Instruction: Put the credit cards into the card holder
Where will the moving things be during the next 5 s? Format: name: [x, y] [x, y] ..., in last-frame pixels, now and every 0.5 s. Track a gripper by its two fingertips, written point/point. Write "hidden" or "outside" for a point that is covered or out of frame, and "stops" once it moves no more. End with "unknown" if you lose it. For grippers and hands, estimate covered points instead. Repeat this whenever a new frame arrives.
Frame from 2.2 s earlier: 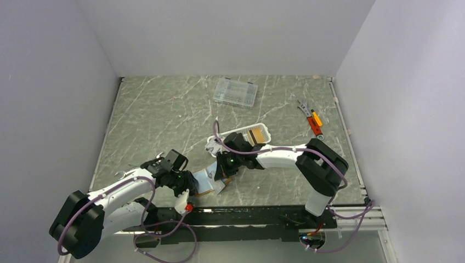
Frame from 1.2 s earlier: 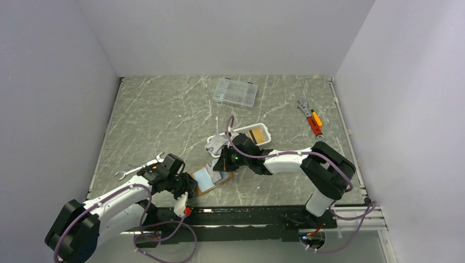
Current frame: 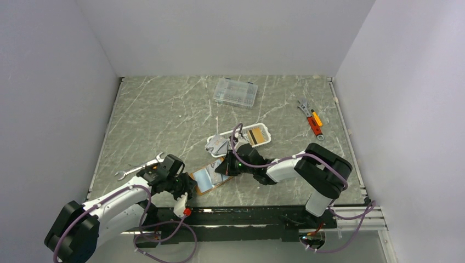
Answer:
silver credit card: [216, 172] [215, 173] [214, 176] [214, 176] [213, 177] [211, 178] [210, 179] stops
robot's right gripper: [216, 170]/[216, 170] [214, 170]/[214, 170] [213, 174]/[213, 174] [213, 176]/[214, 176] [211, 176]/[211, 176] [211, 176]/[211, 176] [209, 178]/[210, 178] [209, 178]/[217, 177] [215, 178]/[219, 177] [208, 182]/[212, 181] [218, 176]/[218, 176]

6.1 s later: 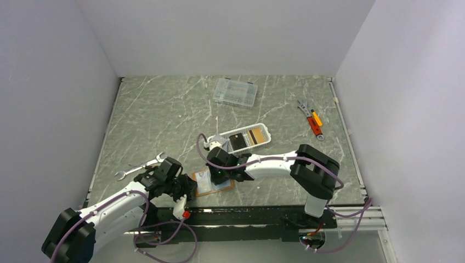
robot's left gripper: [196, 184]/[196, 184] [197, 182]/[196, 184] [195, 176]/[192, 178] [193, 164]/[190, 167] [202, 138]/[200, 149] [196, 126]/[200, 148] [200, 121]/[207, 141] [201, 121]/[208, 141] [202, 120]/[209, 139] [209, 119]/[217, 136] [214, 119]/[222, 134]
robot's right gripper: [212, 180]/[212, 180] [222, 181]/[226, 179] [227, 177]/[238, 174] [240, 175]/[240, 175] [241, 159]/[252, 159] [236, 129]/[247, 129] [234, 137]/[247, 136] [237, 140]/[244, 140] [243, 139]/[244, 139] [246, 135]/[246, 135] [247, 134]/[247, 134]

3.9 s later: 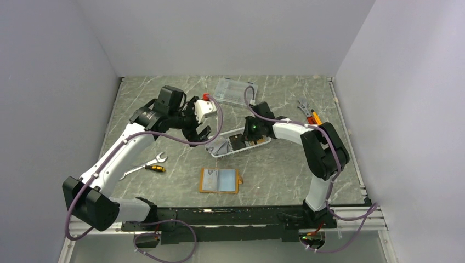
black credit card: [238, 141] [239, 140] [243, 138] [240, 133] [235, 127] [224, 131] [219, 131] [217, 131] [215, 130] [214, 130] [215, 138]
robot's left gripper: [201, 120]/[209, 140] [209, 120]/[216, 137] [214, 118]/[222, 134] [212, 121]/[220, 129] [218, 129]/[220, 135] [218, 128]/[219, 134] [218, 130]/[217, 132] [216, 130]/[216, 130] [215, 129]/[215, 129] stops
robot's right gripper: [243, 139]/[243, 139] [246, 136]/[246, 136] [247, 134]/[247, 135] [248, 124]/[248, 124] [242, 121]/[242, 121] [229, 128]/[229, 128] [222, 126]/[222, 126] [219, 127]/[221, 127] [218, 129]/[219, 129] [215, 132]/[215, 132] [218, 139]/[218, 139]

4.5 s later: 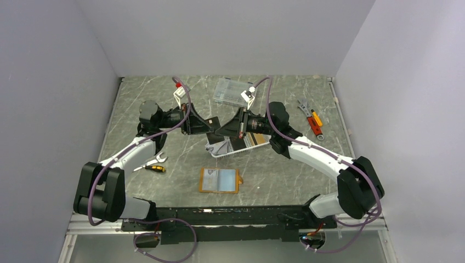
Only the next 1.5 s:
robot's right gripper: [215, 133]/[215, 133] [218, 140]/[218, 140] [220, 144]/[220, 144] [221, 136]/[221, 136]

